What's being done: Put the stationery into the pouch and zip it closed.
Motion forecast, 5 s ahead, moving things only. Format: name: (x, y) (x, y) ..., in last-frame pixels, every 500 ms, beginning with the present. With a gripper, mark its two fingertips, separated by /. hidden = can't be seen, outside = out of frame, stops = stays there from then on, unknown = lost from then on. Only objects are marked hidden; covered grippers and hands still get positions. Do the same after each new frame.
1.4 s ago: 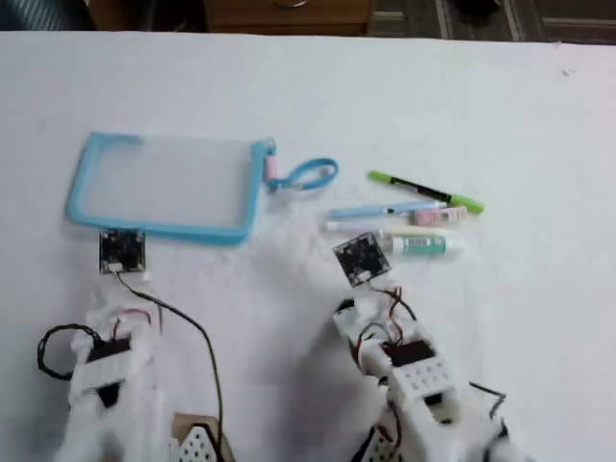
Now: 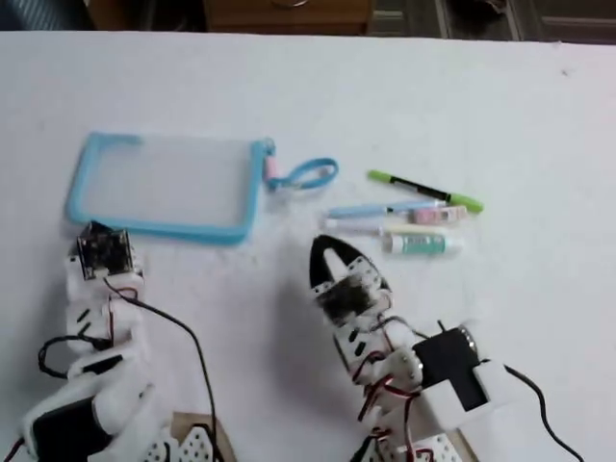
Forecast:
right gripper: (316, 238)/(323, 235) (321, 229)/(328, 226) (326, 221)/(333, 218) (315, 195)/(324, 192) (300, 175)/(317, 167) (309, 199)/(321, 182) (308, 202)/(308, 180) (306, 189)/(306, 167) (302, 180)/(302, 167) (288, 139)/(290, 133) (267, 78)/(273, 73)

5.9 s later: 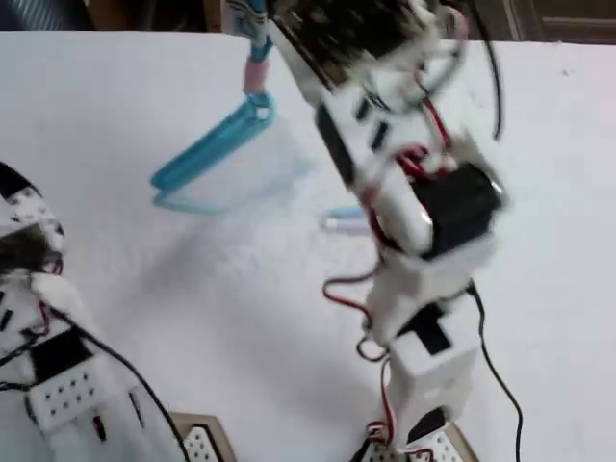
clear pouch with blue trim: (238, 163) (233, 185) (227, 206) (232, 224) (252, 234) (286, 231) (322, 205) (300, 189) (274, 248) (248, 223) (231, 206)
left gripper: (0, 164)/(2, 161) outside outside outside outside (48, 209)/(55, 207) (47, 210)/(54, 208) (46, 212)/(53, 211) (26, 215)/(33, 214) (75, 204)/(106, 194) (111, 186)/(161, 168)
right gripper: (256, 3)/(264, 0) (225, 5)/(233, 1) (193, 7)/(202, 2) (185, 8)/(193, 3) (212, 10)/(219, 4) (261, 7)/(269, 2) (311, 0)/(321, 0) (306, 0)/(316, 0) (241, 5)/(250, 0) (221, 12)/(230, 7) (205, 21)/(214, 16)

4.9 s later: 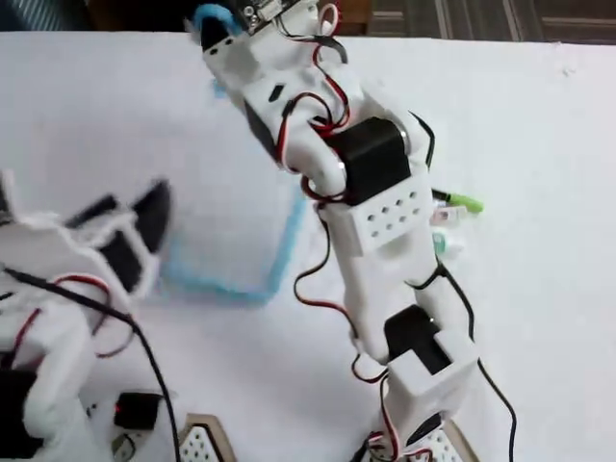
clear pouch with blue trim: (227, 203) (244, 216) (235, 218) (252, 223) (255, 226) (260, 227) (266, 228) (260, 228) (255, 228) (224, 239) (182, 265)
left gripper: (114, 196)/(166, 179) (101, 144)/(143, 125) (106, 160)/(150, 143) (138, 126)/(189, 108) (188, 113)/(231, 104) (207, 119)/(249, 113) (226, 125)/(267, 121) (182, 143)/(224, 137) (138, 160)/(182, 153) (118, 199)/(164, 196) (112, 243)/(161, 248)
right gripper: (205, 18)/(214, 13) (206, 34)/(216, 28) (228, 87)/(237, 80) (218, 92)/(227, 85) (199, 100)/(208, 93) (207, 97)/(216, 90) (215, 94)/(223, 88) (213, 90)/(221, 83) (211, 85)/(219, 78) (171, 108)/(178, 100) (116, 155)/(121, 146)

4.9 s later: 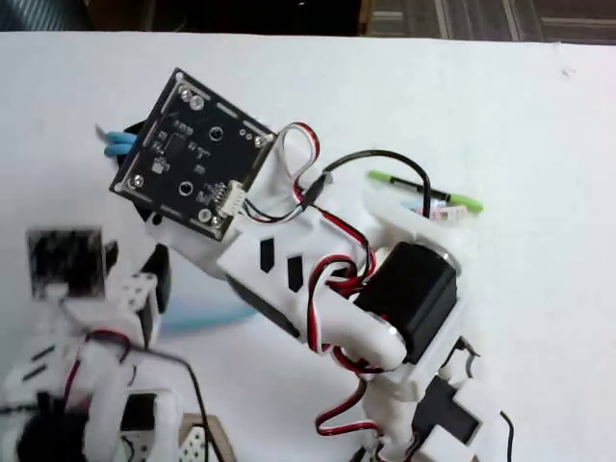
clear pouch with blue trim: (186, 253) (165, 314) (166, 322) (174, 327) (179, 293) (183, 258) (218, 236) (240, 238) (249, 235) (251, 253) (243, 292)
left gripper: (115, 242)/(163, 244) (100, 249)/(156, 261) (73, 315)/(146, 306) (56, 330)/(130, 312) (38, 315)/(110, 289) (20, 300)/(91, 265) (59, 254)/(126, 232) (92, 218)/(160, 208) (90, 217)/(160, 205) (74, 243)/(147, 229) (58, 271)/(136, 255)
right gripper: (119, 142)/(125, 133) (101, 211)/(107, 201) (137, 195)/(143, 186) (168, 161)/(175, 152) (177, 145)/(184, 136) (185, 129)/(192, 121) (198, 125)/(206, 117) (215, 64)/(225, 60) (216, 0)/(229, 0) (201, 60)/(213, 54) (196, 138)/(208, 123)

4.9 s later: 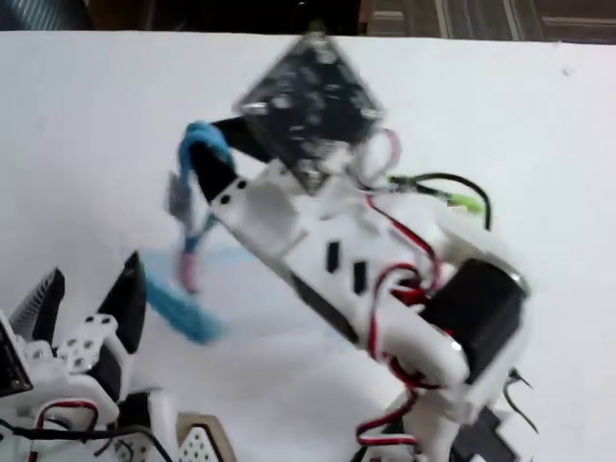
clear pouch with blue trim: (241, 291) (252, 297) (229, 271) (230, 274) (231, 264) (231, 256) (231, 254) (204, 225) (180, 219) (175, 216) (113, 186)
left gripper: (59, 268)/(137, 251) (55, 287)/(136, 269) (69, 290)/(146, 277) (51, 296)/(133, 275) (81, 285)/(158, 270) (118, 260)/(177, 252) (148, 221)/(174, 217) (134, 175)/(149, 174) (124, 155)/(134, 158) (116, 160)/(123, 161) (98, 152)/(106, 153)
right gripper: (192, 141)/(203, 126) (213, 126)/(225, 112) (200, 123)/(212, 109) (199, 125)/(210, 111) (209, 101)/(220, 88) (218, 81)/(229, 68) (220, 76)/(233, 64) (221, 59)/(232, 52) (226, 81)/(236, 72) (263, 88)/(274, 80) (245, 64)/(255, 54)

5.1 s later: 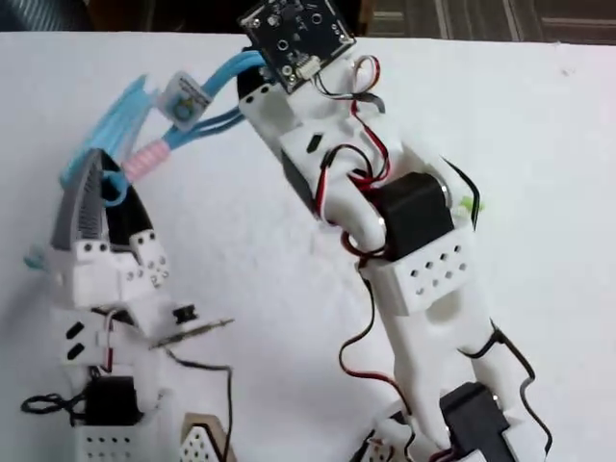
clear pouch with blue trim: (97, 178) (119, 208) (130, 231) (147, 231) (165, 232) (169, 235) (171, 232) (175, 228) (179, 216) (183, 201) (186, 205)
left gripper: (94, 149)/(102, 151) (129, 177)/(137, 178) (76, 219)/(134, 218) (70, 235)/(131, 231) (64, 250)/(128, 244) (78, 276)/(146, 265) (148, 247)/(210, 245) (177, 236)/(236, 239) (190, 226)/(239, 230) (200, 216)/(239, 219) (177, 218)/(227, 209)
right gripper: (239, 58)/(247, 48) (237, 66)/(245, 58) (195, 64)/(204, 54) (170, 67)/(179, 53) (145, 71)/(154, 51) (120, 85)/(127, 61) (119, 80)/(126, 57) (124, 75)/(131, 51) (134, 68)/(141, 45) (144, 61)/(152, 39) (143, 61)/(151, 39)

